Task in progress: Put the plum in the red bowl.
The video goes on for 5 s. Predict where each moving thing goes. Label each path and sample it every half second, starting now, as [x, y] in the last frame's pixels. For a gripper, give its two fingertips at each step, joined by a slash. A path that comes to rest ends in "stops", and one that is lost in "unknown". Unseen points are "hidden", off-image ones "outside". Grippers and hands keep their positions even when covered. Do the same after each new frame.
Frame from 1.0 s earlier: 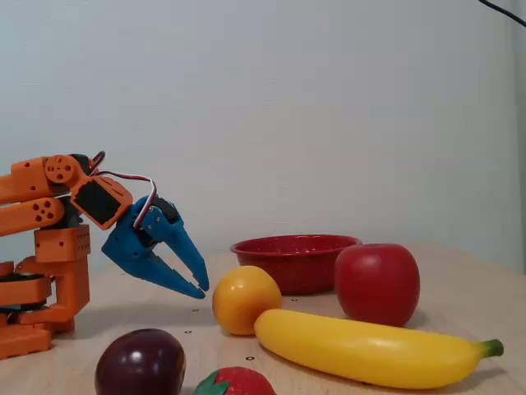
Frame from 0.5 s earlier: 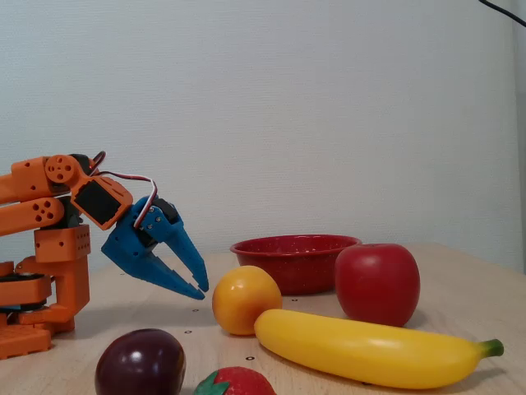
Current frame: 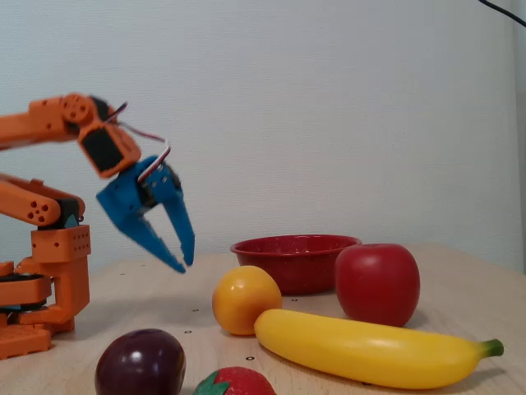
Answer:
dark purple plum: [141, 372] [141, 372] [141, 372] [141, 372] [141, 372] [142, 372] [147, 371] [161, 370] [153, 372] [153, 298] [244, 190]
blue gripper: [183, 272]/[190, 264] [176, 259]/[187, 253] [118, 293]/[195, 274] [70, 321]/[198, 292] [60, 364]/[191, 333] [65, 387]/[196, 355] [91, 393]/[220, 359] [100, 393]/[223, 369] [102, 393]/[214, 378] [104, 329]/[216, 309] [213, 219]/[294, 192]

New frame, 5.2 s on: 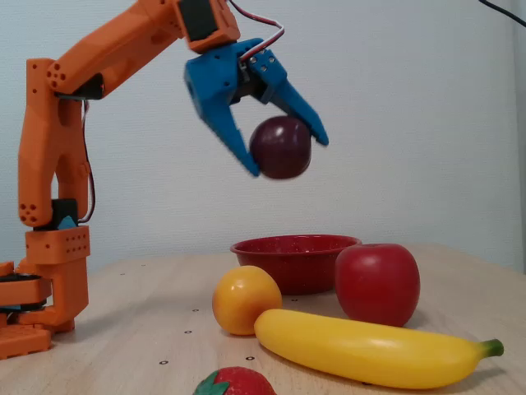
dark purple plum: [280, 147] [269, 129] [298, 211] [307, 251] [286, 258] [275, 258] stops
blue gripper: [256, 175]/[325, 145] [257, 153]/[297, 123] [282, 228]/[321, 209] [275, 239]/[321, 216] [273, 206]/[291, 198] [257, 149]/[262, 143] [218, 168]/[223, 160] [217, 217]/[220, 209] [225, 270]/[228, 263] [218, 279]/[221, 271] [211, 288]/[215, 280]

